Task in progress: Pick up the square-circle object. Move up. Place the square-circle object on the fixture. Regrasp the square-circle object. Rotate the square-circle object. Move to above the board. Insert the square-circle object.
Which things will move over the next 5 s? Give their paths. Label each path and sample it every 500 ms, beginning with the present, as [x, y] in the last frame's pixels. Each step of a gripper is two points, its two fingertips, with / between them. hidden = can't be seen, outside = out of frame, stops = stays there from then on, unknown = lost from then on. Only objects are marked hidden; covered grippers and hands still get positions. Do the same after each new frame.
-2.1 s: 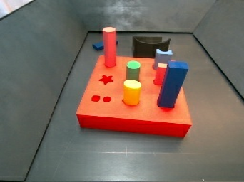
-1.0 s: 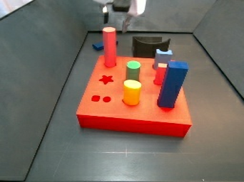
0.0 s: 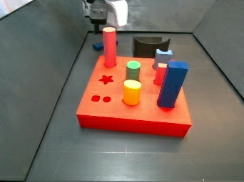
blue two-pronged square-circle piece: [105, 45] [105, 45] [105, 45] [105, 45] [106, 45] [108, 45] [108, 45] [108, 45] [107, 37] [107, 28] [107, 17]
gripper: [111, 42]/[98, 35] [111, 45]/[99, 38] [113, 47]/[103, 39] [113, 48]/[103, 40] [110, 53]/[98, 45] [105, 51]/[100, 47] [107, 51]/[101, 47] [106, 51]/[100, 48] [106, 42]/[100, 39] [106, 33]/[100, 30] [105, 23]/[99, 21]

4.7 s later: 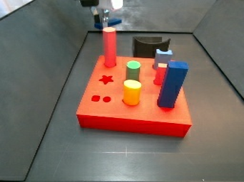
blue two-pronged square-circle piece: [107, 24] [107, 13] [104, 0] hidden hidden hidden [136, 0] [143, 4] [150, 7] [151, 20] [150, 35]
gripper: [106, 29]/[99, 27] [105, 18]/[98, 16] [104, 3]/[97, 2] outside outside outside [142, 1]/[130, 2] [151, 4]/[139, 5] [160, 4]/[148, 5] [159, 20]/[148, 20] [158, 37]/[147, 37]

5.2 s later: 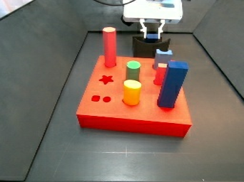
gripper: [158, 40]/[148, 40] [164, 41]/[141, 40] [169, 24]/[144, 24] [172, 8]/[146, 8] [176, 1]/outside [175, 2]/outside [173, 1]/outside outside outside outside [165, 14]/[140, 14]

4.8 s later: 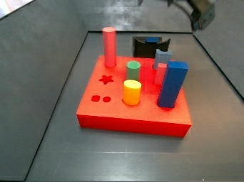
blue two-pronged square-circle piece: [151, 43] [151, 43] hidden hidden [137, 23] [123, 7] [114, 0] hidden [113, 0] [108, 1] [106, 1]
gripper: [167, 7]/[141, 6] [163, 24]/[139, 24] [161, 39]/[139, 39] [153, 42]/[143, 42] [143, 26]/[133, 26] [129, 6]/[118, 6] outside outside outside outside outside

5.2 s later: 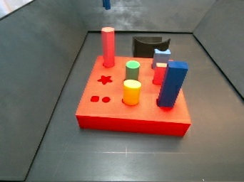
blue two-pronged square-circle piece: [106, 2] [106, 2] [106, 1] [106, 1] [106, 1] [106, 1] [106, 1] [105, 7] [106, 19] [107, 33] [108, 41]
gripper: outside outside outside outside outside outside outside [100, 1]/[112, 2] [101, 20]/[112, 20] [102, 33]/[113, 34] [103, 41]/[113, 41]

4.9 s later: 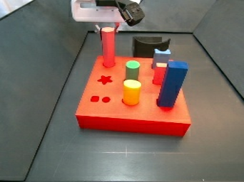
gripper: [103, 40]/[113, 41] [97, 41]/[119, 41] [97, 41]/[119, 41] [97, 41]/[119, 41] [97, 33]/[120, 32] [94, 19]/[119, 18] [95, 21]/[118, 18] [97, 23]/[115, 17] [100, 24]/[112, 16] [104, 25]/[108, 15] [109, 25]/[104, 15]

